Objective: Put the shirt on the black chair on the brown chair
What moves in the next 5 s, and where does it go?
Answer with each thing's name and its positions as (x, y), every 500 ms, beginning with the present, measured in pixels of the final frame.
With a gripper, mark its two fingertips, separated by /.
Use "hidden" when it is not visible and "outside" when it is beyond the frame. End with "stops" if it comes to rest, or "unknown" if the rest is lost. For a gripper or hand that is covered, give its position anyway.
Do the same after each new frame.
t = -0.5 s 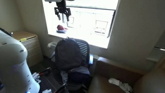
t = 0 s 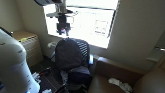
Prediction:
gripper: (68, 36)/(61, 35) (72, 45)/(67, 43) (80, 52)/(75, 48) (90, 65)/(85, 59) (93, 63)/(89, 58) (85, 73)/(82, 68) (87, 76)/(83, 72) (82, 83)/(79, 79) (82, 82)/(81, 76) (79, 84)/(79, 79) (81, 85)/(80, 79)

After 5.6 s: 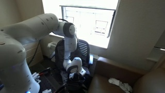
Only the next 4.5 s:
dark navy shirt: (80, 78) (80, 78) (81, 78) (81, 79) (85, 75) (90, 71) (99, 68) (111, 61) (129, 50) (122, 82)
gripper: (80, 85)/(80, 80) (80, 83)/(80, 81) (82, 83)/(82, 83) (87, 79)/(87, 78) (93, 65)/(93, 65) (97, 53)/(97, 53) (106, 43)/(106, 43) (119, 24)/(119, 24) (146, 9)/(146, 9) (137, 42)/(138, 40)

